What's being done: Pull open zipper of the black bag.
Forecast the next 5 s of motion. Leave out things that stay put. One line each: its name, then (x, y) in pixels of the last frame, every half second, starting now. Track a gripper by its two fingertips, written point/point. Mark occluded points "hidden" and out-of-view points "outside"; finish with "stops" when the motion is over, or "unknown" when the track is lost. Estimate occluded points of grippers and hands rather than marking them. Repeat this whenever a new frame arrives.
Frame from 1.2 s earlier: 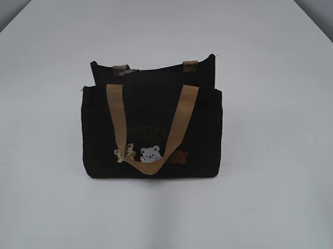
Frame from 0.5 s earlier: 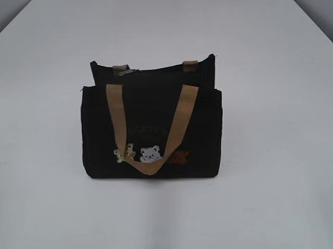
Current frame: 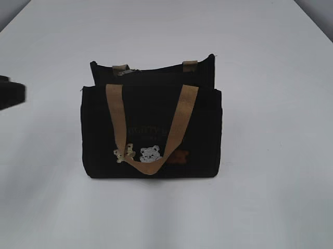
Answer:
black bag with tan handles: (152, 121) (152, 121) (153, 121) (153, 120) (153, 120) (153, 119) (161, 116) (163, 114) (158, 115) (158, 115) (154, 114)
metal zipper pull with ring: (128, 72) (128, 71) (128, 70) (128, 70) (129, 68) (129, 66) (142, 57) (148, 53) (163, 50) (198, 56) (213, 68)
robot's left gripper: (5, 77)/(19, 86) (87, 105)/(97, 115) (103, 109)/(105, 110) (103, 108)/(105, 109) (103, 107)/(105, 109) (103, 107)/(104, 109) (110, 101)/(111, 102) (110, 101)/(111, 102) (106, 104)/(108, 106) (105, 104)/(107, 106) (96, 100)/(100, 103)
robot's right gripper: outside (261, 51)/(273, 38) (149, 37)/(158, 30) (136, 66)/(136, 65) (152, 39)/(158, 38) (136, 67)/(140, 66) (159, 51)/(159, 51) (158, 50)/(159, 50) (159, 37)/(160, 37) (216, 53)/(216, 53) (234, 40)/(235, 40)

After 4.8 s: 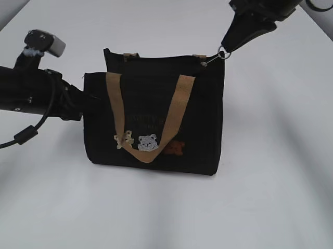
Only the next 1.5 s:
metal zipper pull with ring: (217, 56) (206, 86) stops
robot's left gripper: (99, 103)/(102, 105) (76, 107)/(87, 110) outside outside
robot's right gripper: (226, 48)/(226, 48) (223, 37)/(240, 38) outside outside

